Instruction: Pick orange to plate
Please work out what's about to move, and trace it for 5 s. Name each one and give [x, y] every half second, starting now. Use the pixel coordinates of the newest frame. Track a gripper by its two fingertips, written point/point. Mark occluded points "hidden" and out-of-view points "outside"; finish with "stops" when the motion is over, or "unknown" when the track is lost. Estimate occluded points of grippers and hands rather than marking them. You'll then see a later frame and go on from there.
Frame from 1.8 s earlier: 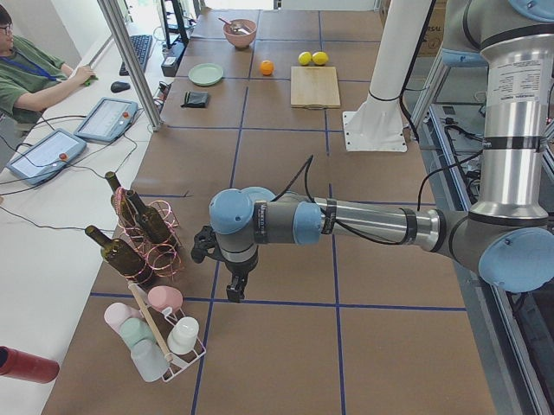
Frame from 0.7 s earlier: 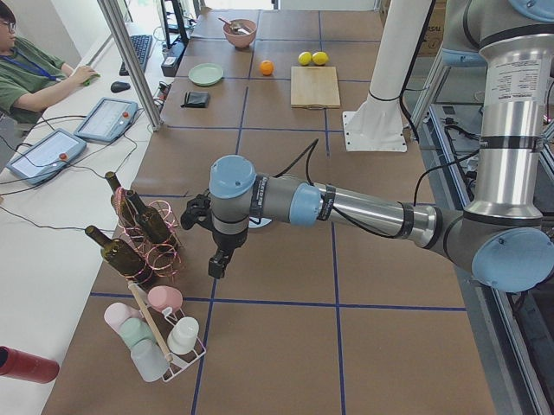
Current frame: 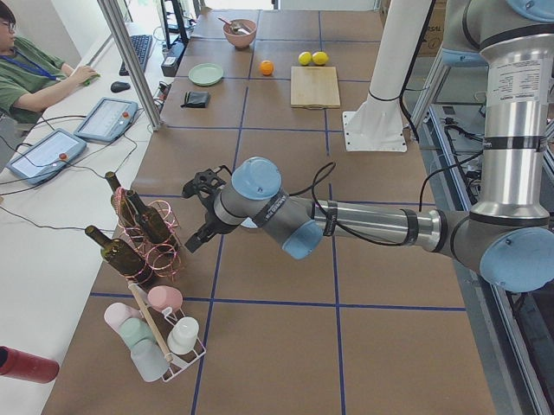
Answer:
light blue plate: [255, 207] [255, 207] [255, 207] [255, 207] [256, 205] [257, 203] [258, 188] [259, 160] [261, 132] [261, 130] [262, 128]
robot's left gripper: [193, 246]/[217, 226] [220, 236]/[238, 216] [238, 230]/[244, 215] [250, 229]/[252, 218] [253, 231]/[254, 221] [253, 228]/[253, 225] [254, 209]/[254, 208] [246, 167]/[246, 166] [258, 145]/[258, 145] [260, 143]/[260, 142] [260, 146]/[261, 135]

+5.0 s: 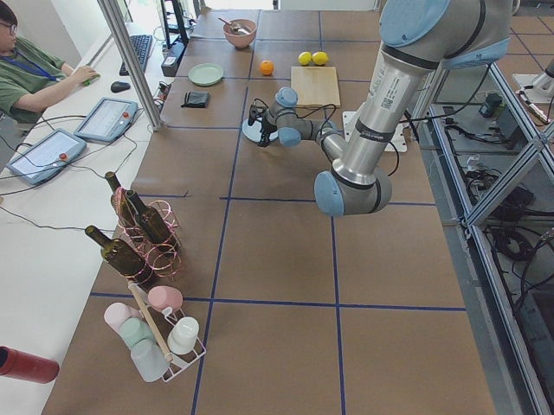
robot's left gripper: [260, 145]/[261, 136] [244, 144]/[252, 129] [212, 192]/[228, 174] [212, 281]/[228, 254] [241, 314]/[252, 281] stops
robot's right gripper: [275, 8]/[272, 1] [273, 10]/[268, 4] [266, 18]/[262, 13] [260, 30]/[256, 24] [263, 47]/[260, 39] [266, 66]/[264, 57] [267, 73]/[264, 63] stops

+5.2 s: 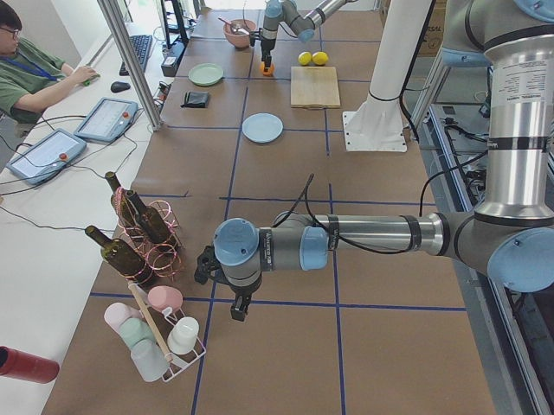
orange: [267, 67] [264, 70] [261, 73] [259, 76] [261, 93] [263, 109] [265, 123] stops
robot's right gripper: [266, 74]/[264, 64] [268, 77]/[266, 67] [268, 77]/[265, 69] [259, 89]/[259, 80] [257, 117]/[259, 107] [262, 130]/[264, 119] [263, 132]/[265, 120] [260, 129]/[263, 116] [244, 99]/[246, 87] [245, 54]/[242, 45] [256, 25]/[251, 16]

